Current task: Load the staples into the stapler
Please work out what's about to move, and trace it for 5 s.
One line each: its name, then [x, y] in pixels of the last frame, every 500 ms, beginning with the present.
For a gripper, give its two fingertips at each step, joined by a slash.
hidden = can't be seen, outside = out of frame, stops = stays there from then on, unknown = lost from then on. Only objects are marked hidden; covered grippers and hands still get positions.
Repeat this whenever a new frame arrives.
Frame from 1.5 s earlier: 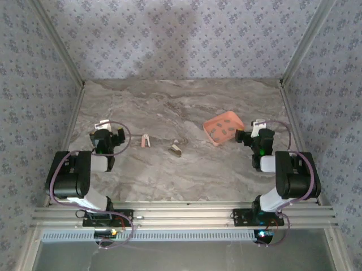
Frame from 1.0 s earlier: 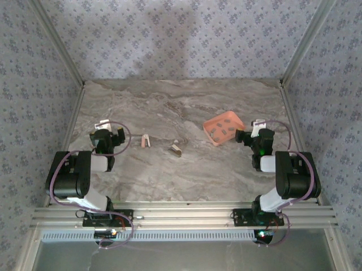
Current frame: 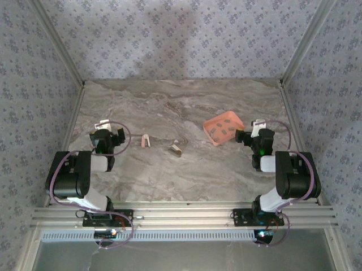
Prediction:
beige mini stapler: [175, 150] [175, 150] [175, 150] hidden hidden hidden hidden hidden hidden [179, 151] [188, 149]
robot's left gripper: [99, 132]/[118, 129] [99, 132]/[118, 129] [99, 132]/[118, 129] [99, 132]/[117, 128] [114, 118]/[128, 116] [124, 133]/[136, 129] [124, 134]/[136, 130] [124, 134]/[136, 130] [126, 135]/[137, 131] [138, 136]/[147, 134] [153, 139]/[160, 139]
robot's right gripper: [240, 129]/[259, 130] [240, 129]/[259, 130] [240, 129]/[259, 130] [242, 129]/[261, 130] [227, 112]/[247, 112] [176, 152]/[189, 142] [176, 159]/[185, 151] [174, 156]/[180, 151] [174, 155]/[178, 151] [179, 155]/[183, 151] [187, 153]/[190, 150]

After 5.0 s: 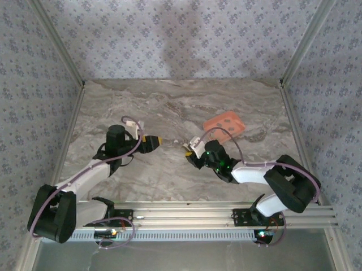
beige mini stapler: [188, 149] [189, 148] [190, 147] [191, 146] [191, 146] [191, 146] [189, 146] [183, 147] [178, 147] stops
robot's left gripper: [153, 139]/[161, 139] [160, 138]/[166, 140] [175, 142]/[180, 144] [184, 144]/[189, 145] [186, 144]/[189, 145] [187, 145]/[189, 146] [185, 145]/[187, 146] [177, 144]/[179, 147] [172, 148]/[173, 152] stops
robot's right gripper: [187, 153]/[190, 150] [190, 148]/[194, 145] [188, 149]/[191, 146] [187, 149]/[190, 145] [188, 148]/[191, 145] [189, 149]/[192, 145] [187, 150]/[195, 141] [191, 148]/[202, 141] [186, 148]/[195, 144] [177, 150]/[184, 147] [180, 148]/[187, 146]

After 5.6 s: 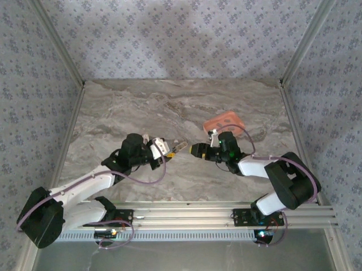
beige mini stapler: [178, 148] [178, 143] [178, 141] [178, 142] [185, 149] [191, 155] [188, 152] [186, 149] [184, 147] [179, 145] hidden
robot's left gripper: [172, 149]/[173, 153] [171, 146]/[173, 149] [172, 143]/[174, 147] [172, 145]/[174, 149] [167, 141]/[175, 152] [172, 150]/[181, 159] [180, 153]/[189, 160] [183, 152]/[190, 156] [186, 152]/[189, 155] [175, 149]/[180, 149] [173, 153]/[177, 152]
robot's right gripper: [190, 149]/[197, 151] [189, 139]/[195, 142] [183, 136]/[185, 141] [182, 136]/[183, 138] [193, 136]/[195, 137] [194, 146]/[196, 146] [190, 145]/[192, 144] [188, 145]/[190, 145] [187, 145]/[192, 144] [204, 143]/[214, 142] [208, 146]/[219, 146]

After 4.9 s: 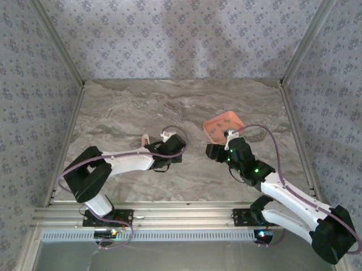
robot's left gripper: [173, 153]/[177, 153] [174, 154]/[178, 154] [174, 154]/[178, 154] [172, 155]/[180, 154] [172, 153]/[181, 152] [152, 139]/[164, 136] [133, 142]/[147, 137] [138, 145]/[151, 141] [142, 145]/[153, 144] [144, 145]/[149, 145] [144, 141]/[148, 141]
robot's right gripper: [208, 146]/[219, 146] [209, 147]/[220, 147] [210, 146]/[220, 147] [210, 146]/[220, 146] [209, 146]/[219, 147] [200, 148]/[210, 148] [196, 147]/[205, 147] stops

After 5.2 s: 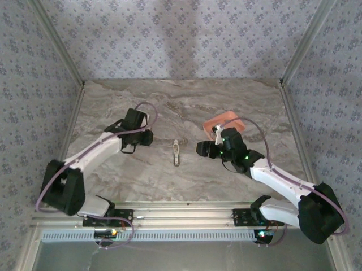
pink and white mini stapler: hidden hidden [168, 144] [170, 145] [176, 144] [186, 139] [183, 142] [180, 144] [178, 146] [177, 151] [175, 157]
robot's left gripper: [145, 137]/[150, 138] [157, 142]/[160, 147] [163, 143]/[164, 149] [166, 144]/[167, 149] [164, 140]/[170, 153] [169, 140]/[173, 151] [175, 145]/[177, 155] [177, 145]/[177, 153] [177, 147]/[177, 152] [175, 147]/[176, 152] [169, 157]/[169, 161]
robot's right gripper: [197, 146]/[206, 146] [184, 144]/[192, 142] [174, 145]/[180, 143] [170, 145]/[174, 144] [178, 144]/[180, 143] [190, 142]/[191, 139] [185, 146]/[185, 142] [183, 148]/[183, 144] [183, 149]/[182, 145] [185, 151]/[186, 142] [184, 160]/[185, 149]

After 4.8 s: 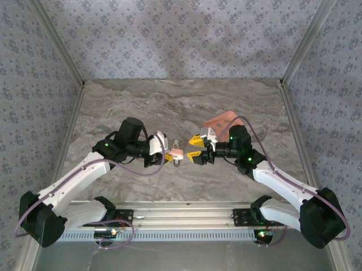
pink and white mini stapler: [176, 154] [173, 162] [173, 162] [173, 161] [177, 157] [179, 156] [179, 155] [178, 154] [178, 154] [178, 155] [180, 157]
robot's left gripper: [171, 152]/[172, 157] [167, 159]/[167, 164] [167, 160]/[167, 164] [168, 159]/[168, 164] [173, 155]/[173, 160] [172, 154]/[172, 159] [169, 154]/[170, 159] [167, 153]/[168, 158] [167, 153]/[168, 158] [167, 153]/[167, 157] [167, 148]/[169, 163]
robot's right gripper: [187, 154]/[189, 143] [176, 162]/[178, 151] [169, 164]/[169, 155] [169, 160]/[169, 156] [178, 154]/[178, 150] [186, 154]/[187, 151] [192, 160]/[194, 154] [189, 153]/[195, 148] [186, 148]/[190, 149] [186, 147]/[188, 148] [186, 146]/[188, 146]

